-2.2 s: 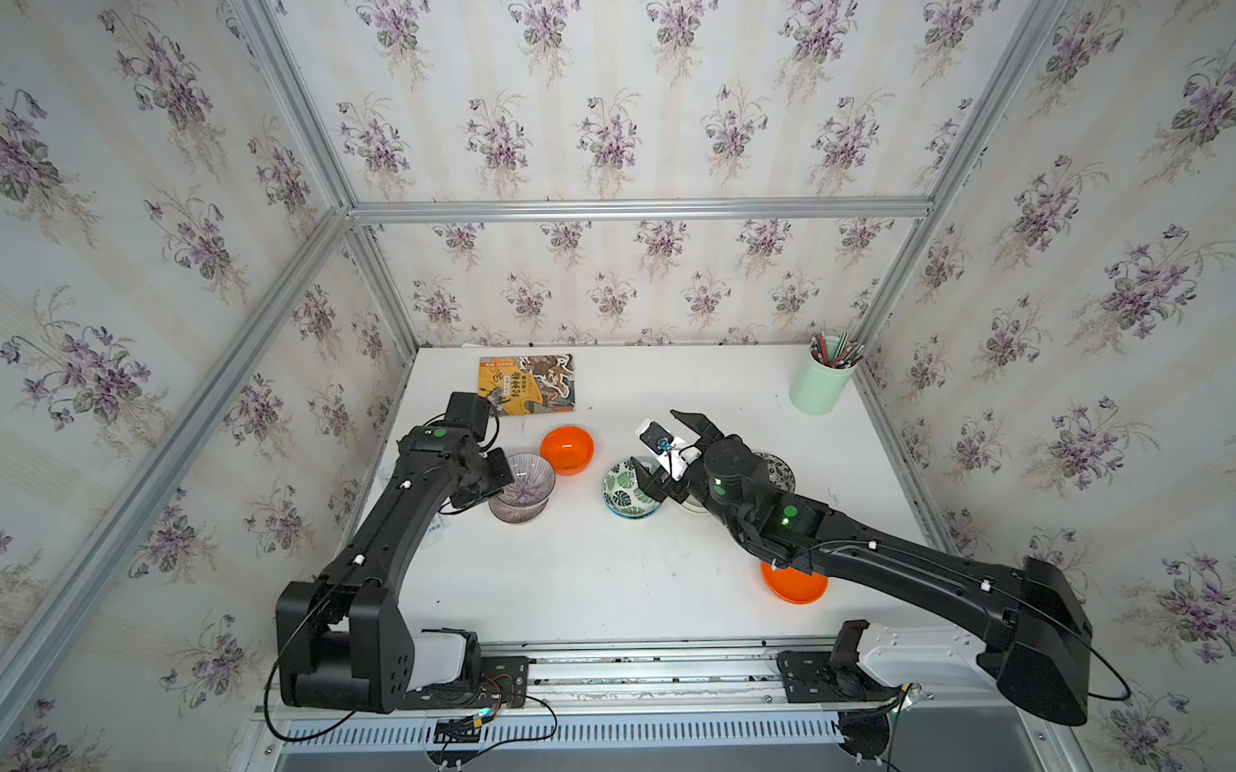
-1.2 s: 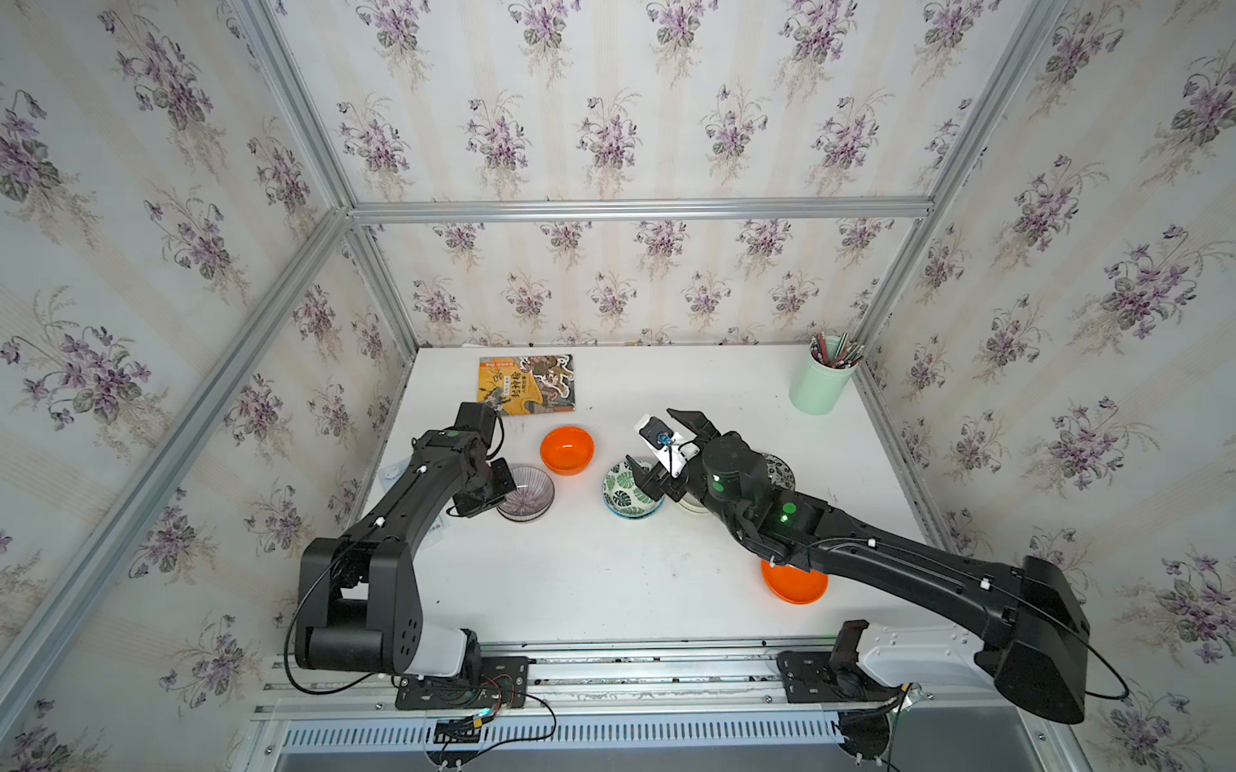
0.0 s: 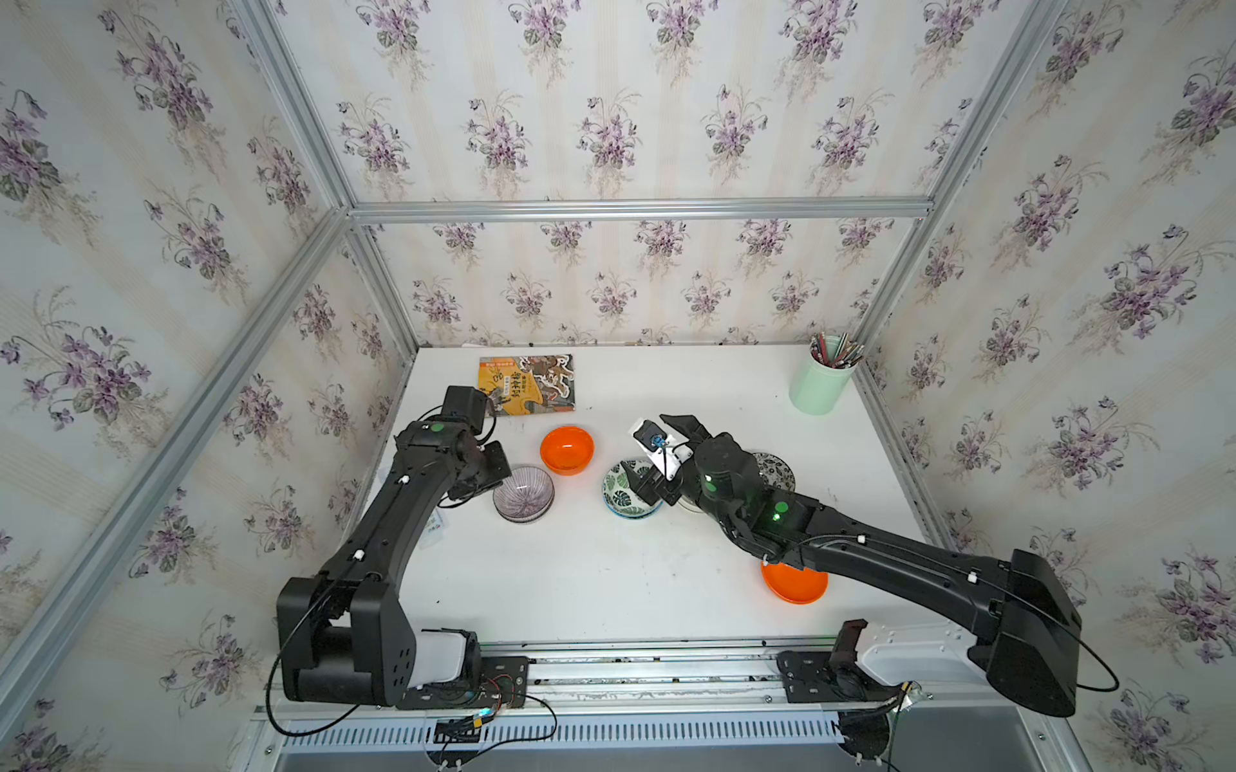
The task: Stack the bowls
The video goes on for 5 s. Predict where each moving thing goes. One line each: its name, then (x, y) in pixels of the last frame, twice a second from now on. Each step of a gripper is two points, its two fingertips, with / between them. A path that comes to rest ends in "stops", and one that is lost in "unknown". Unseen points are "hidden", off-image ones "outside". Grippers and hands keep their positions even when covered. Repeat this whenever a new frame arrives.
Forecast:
orange bowl: (566, 450) (566, 450) (566, 450) (567, 448) (571, 447) (569, 453) (574, 457) (576, 471) (574, 482) (574, 488) (574, 492)
robot's left gripper: (489, 484)/(496, 481) (532, 425)/(549, 419) (539, 436)/(555, 433) (545, 439)/(557, 438) (562, 438)/(567, 439) (553, 438)/(556, 440) (560, 437)/(561, 438) (569, 451)/(569, 453) (568, 459)/(569, 460) (568, 465)/(568, 466) (563, 449)/(571, 475)
robot's right gripper: (624, 462)/(662, 418) (637, 451)/(680, 413) (642, 446)/(686, 410) (643, 444)/(685, 410) (644, 446)/(686, 412) (641, 444)/(683, 409) (636, 443)/(676, 408) (631, 443)/(671, 407) stops

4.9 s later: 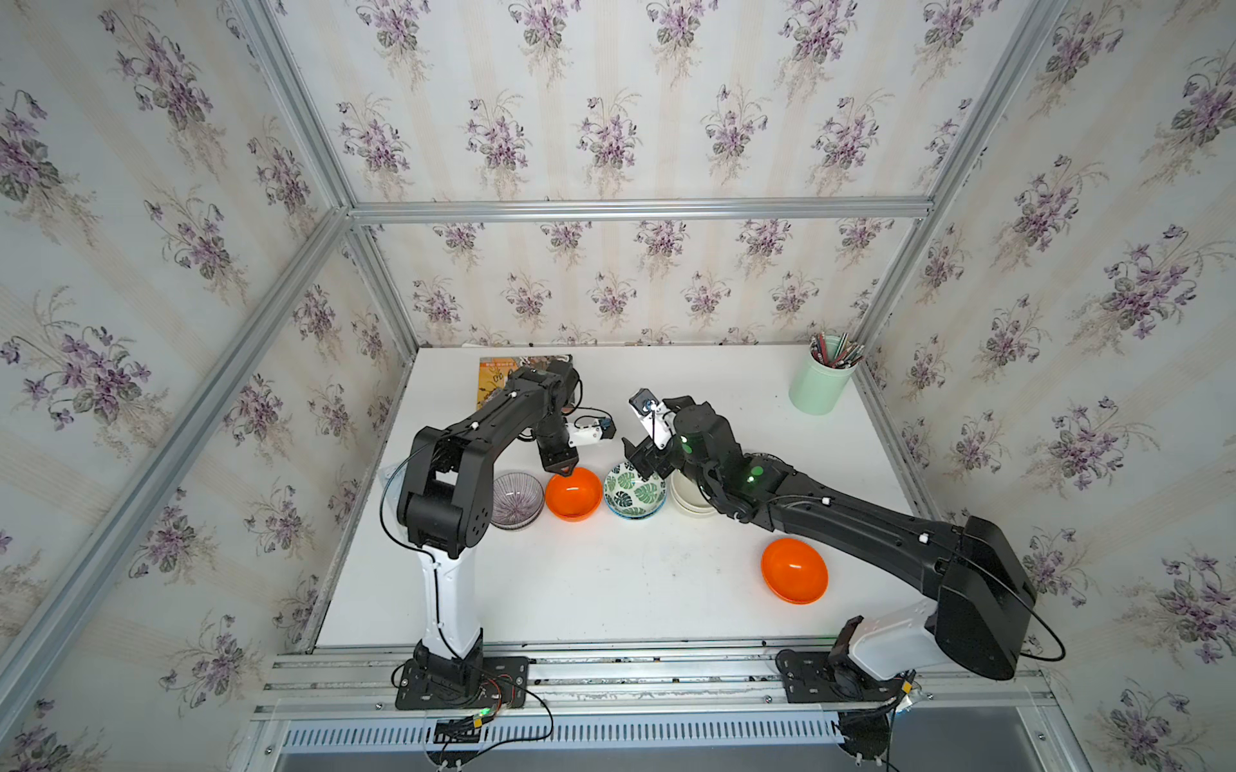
orange bowl: (794, 569) (794, 569) (794, 569) (794, 569) (794, 571) hidden hidden (625, 496) (597, 512) stops
robot's left gripper: (565, 463)/(568, 475) (561, 396)/(579, 425) (515, 355)/(555, 355) (518, 395)/(564, 399) (512, 386)/(554, 394) (519, 393)/(560, 400) (503, 403)/(545, 404) (529, 413)/(564, 410) (563, 467)/(587, 473) (565, 479)/(587, 488) (561, 487)/(583, 496)
robot's right gripper: (625, 439)/(664, 403) (652, 422)/(694, 393) (707, 462)/(752, 449) (743, 539)/(788, 536) (742, 576)/(777, 575) (754, 572)/(756, 572) (699, 526)/(703, 524) (600, 521)/(602, 517) (591, 556)/(592, 551) (585, 561)/(585, 556) (593, 554)/(593, 549)

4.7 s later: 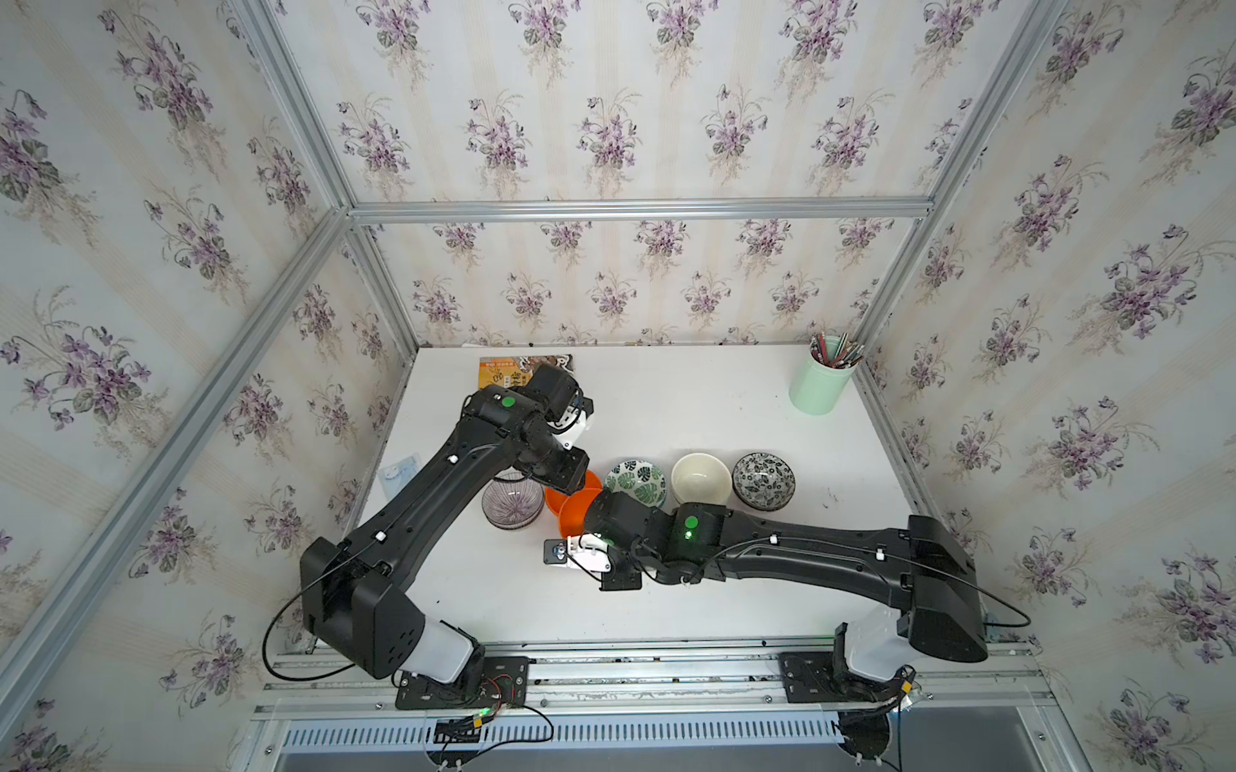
orange bowl: (591, 515) (595, 508) (587, 497) (583, 486) stops
robot's left gripper: (560, 477)/(583, 486) (564, 495)/(585, 505) (576, 498)/(578, 499) (573, 484)/(577, 485) (560, 483)/(564, 483) (558, 485)/(562, 485) stops
robot's right gripper: (588, 558)/(588, 553) (593, 551)/(593, 546) (590, 541)/(590, 536) (596, 525)/(609, 469) (620, 515)/(643, 459) (624, 513)/(649, 459) (619, 509)/(645, 455) (614, 507)/(641, 453) (610, 512)/(635, 458) stops

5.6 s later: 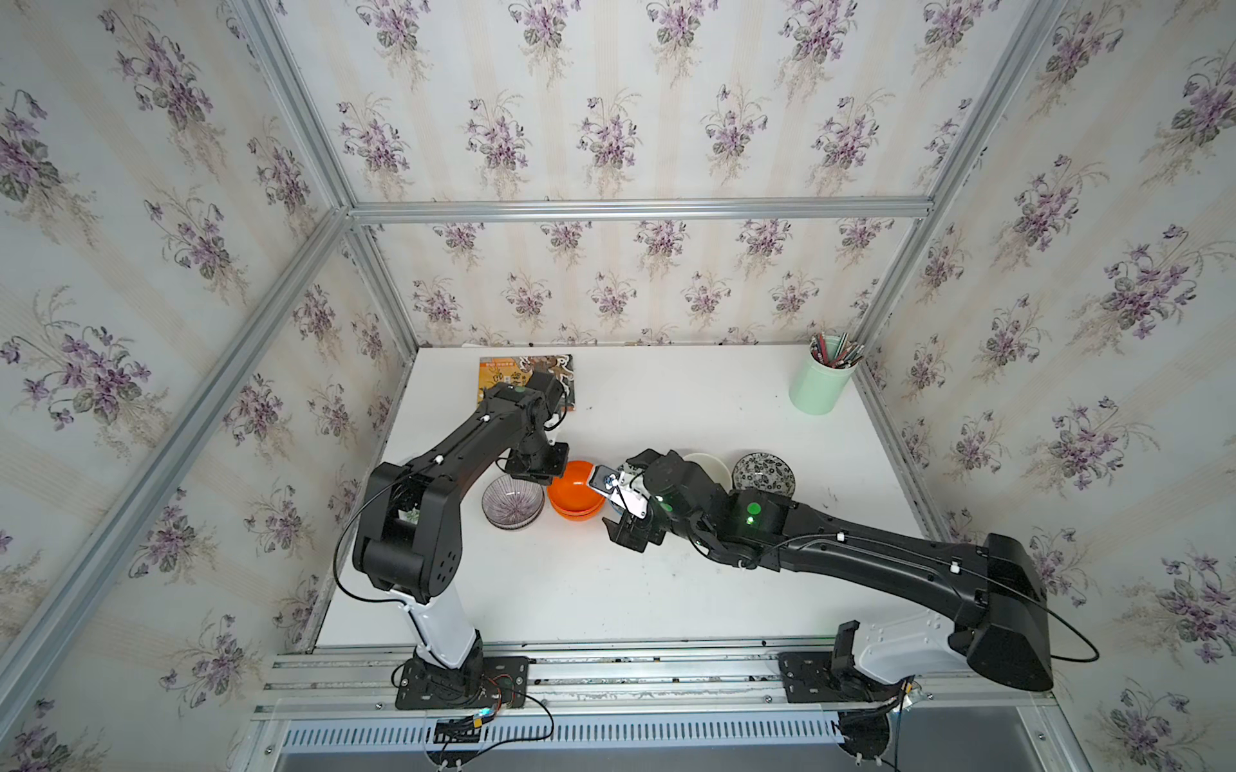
robot's left gripper: (548, 483)/(551, 483) (545, 480)/(555, 481) (518, 446)/(566, 448) (494, 430)/(546, 428) (503, 437)/(554, 436) stops
robot's right gripper: (606, 518)/(629, 463) (607, 519)/(630, 465) (650, 463)/(688, 422) (700, 422)/(737, 407) (657, 446)/(666, 439) (653, 465)/(657, 461) (654, 466)/(656, 464) (655, 469)/(657, 467) (642, 471)/(644, 470) (661, 508)/(662, 506) (658, 509)/(660, 508)

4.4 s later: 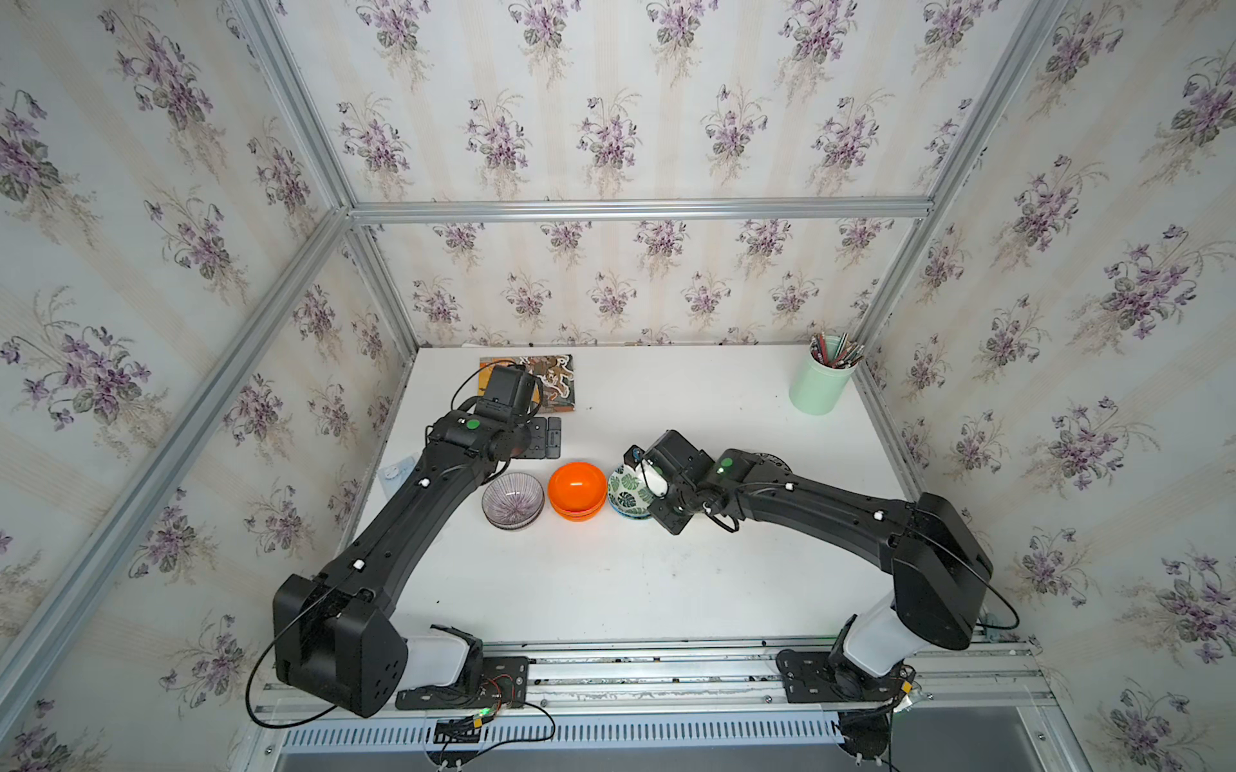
robot's right gripper: (659, 506)/(661, 504) (658, 510)/(660, 508) (659, 501)/(660, 499) (662, 494)/(663, 493) (676, 461)/(677, 460) (682, 457)/(683, 456) (686, 459)/(688, 458) (677, 461)/(679, 459) (676, 480)/(677, 479) (674, 483)/(675, 481) (692, 456)/(693, 455)

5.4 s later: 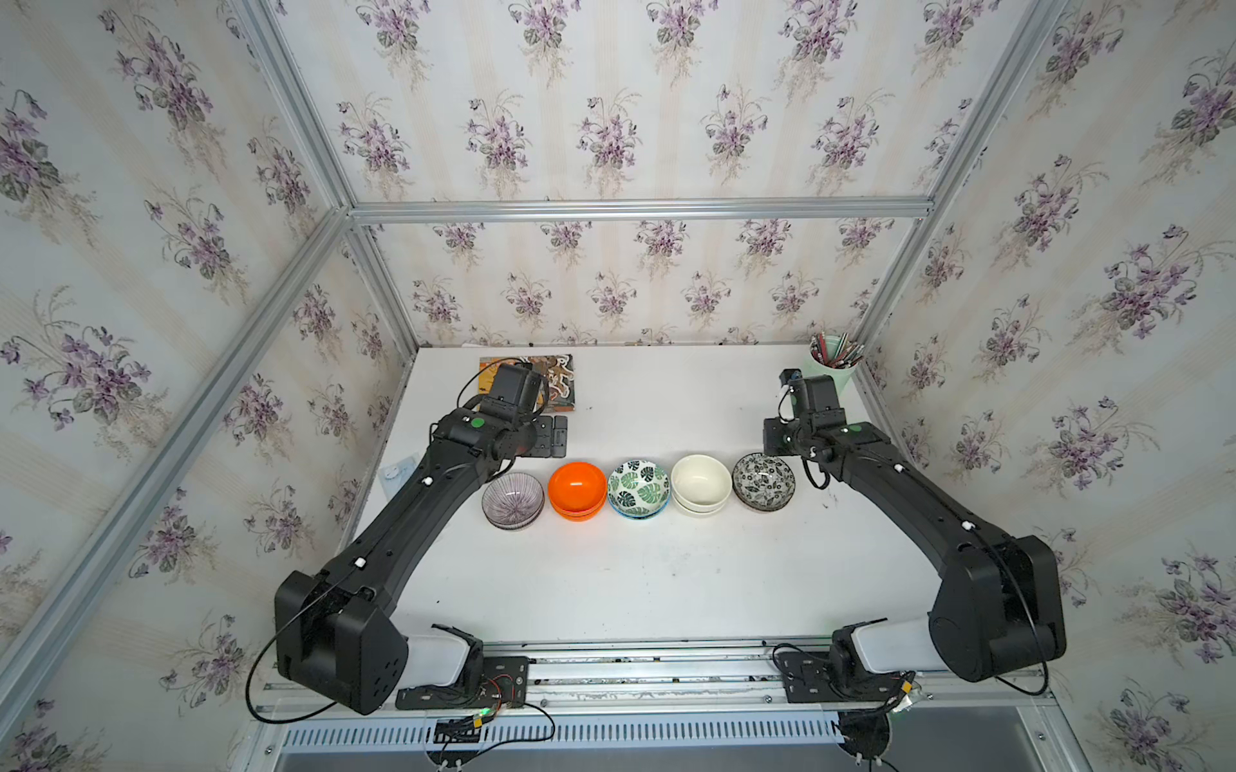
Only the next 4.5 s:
robot's right gripper: (772, 433)/(774, 433) (783, 457)/(785, 457) (780, 458)/(782, 458) (779, 458)/(781, 458) (774, 438)/(796, 439) (793, 436)/(843, 444) (793, 434)/(841, 442) (785, 441)/(833, 444) (780, 448)/(827, 447) (776, 449)/(823, 446)

